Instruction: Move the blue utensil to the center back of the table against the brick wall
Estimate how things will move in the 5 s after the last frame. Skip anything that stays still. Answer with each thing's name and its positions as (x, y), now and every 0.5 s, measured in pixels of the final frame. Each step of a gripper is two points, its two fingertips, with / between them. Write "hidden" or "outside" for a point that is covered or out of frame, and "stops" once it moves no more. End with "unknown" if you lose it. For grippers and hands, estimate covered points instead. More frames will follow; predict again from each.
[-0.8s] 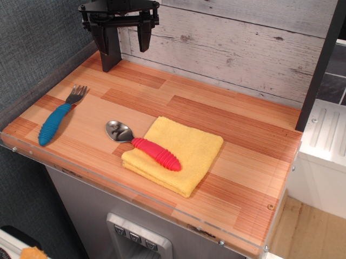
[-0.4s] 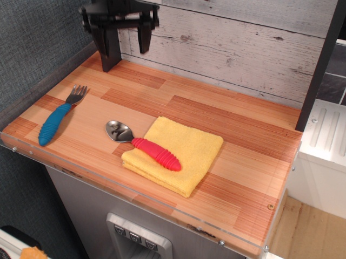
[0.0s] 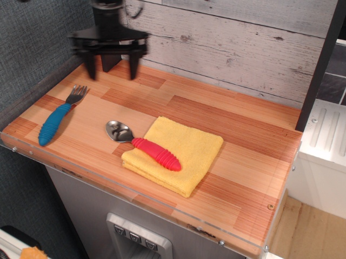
blue-handled fork: (61, 115) (61, 115) (61, 115) (61, 115) (55, 116) (52, 109) (66, 100) (112, 92) (147, 86) (161, 83) (162, 82)
black robot gripper: (94, 79)/(132, 79) (77, 94)/(114, 93) (60, 108)/(96, 107) (43, 123)/(77, 121) (43, 125)/(66, 124) (44, 119)/(63, 117) (59, 111)/(78, 106) (106, 103)/(121, 93) (144, 97)/(154, 87) (161, 94)/(168, 83) (163, 93)/(169, 81)

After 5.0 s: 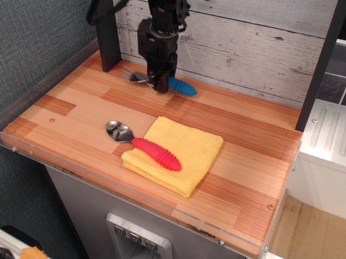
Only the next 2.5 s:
black robot gripper: (163, 93)/(169, 81) (160, 98)/(171, 81) (151, 93)/(166, 74) (141, 85)/(160, 67) (143, 84)/(168, 65) (167, 86)/(197, 66)

